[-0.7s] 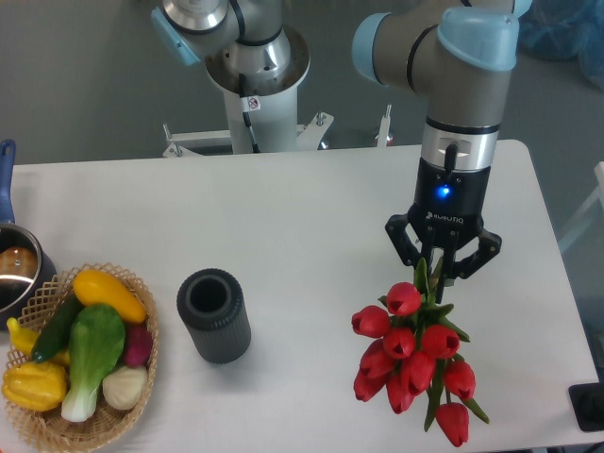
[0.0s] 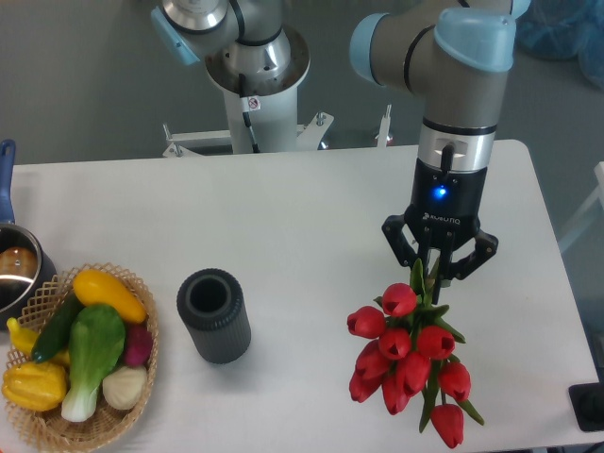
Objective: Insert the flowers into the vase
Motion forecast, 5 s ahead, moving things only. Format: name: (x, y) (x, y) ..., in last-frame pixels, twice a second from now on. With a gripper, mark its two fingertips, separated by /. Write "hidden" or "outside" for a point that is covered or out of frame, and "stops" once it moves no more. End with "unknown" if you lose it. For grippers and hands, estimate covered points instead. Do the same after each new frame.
red tulip bouquet: (412, 352) (350, 351) (288, 349) (212, 312) (173, 260) (152, 229) (155, 226) (161, 227) (168, 231) (171, 235) (176, 243)
gripper: (431, 299)/(426, 298) (409, 313)/(404, 312) (321, 326)/(317, 323) (258, 319)/(253, 315) (208, 290)/(204, 285) (171, 265)/(168, 259) (174, 267)/(170, 260) (178, 270)/(173, 262) (185, 271)/(180, 264) (185, 273)/(181, 266) (189, 279)/(185, 272)

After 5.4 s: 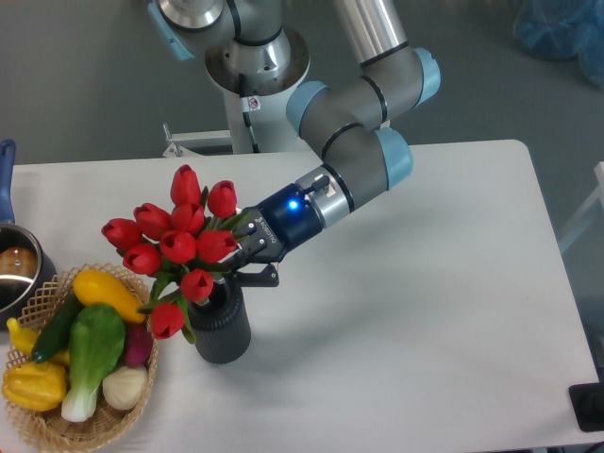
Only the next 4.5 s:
red tulip bouquet: (180, 250) (186, 258) (191, 264) (195, 267) (197, 272) (203, 283) (205, 288) stops
gripper: (193, 284)/(189, 277) (199, 293)/(195, 286) (203, 296)/(199, 289) (207, 299)/(201, 291) (211, 304)/(201, 287) (217, 309)/(199, 281) (232, 315)/(201, 267) (253, 305)/(218, 259) (338, 278)/(293, 244) (474, 202)/(415, 190)

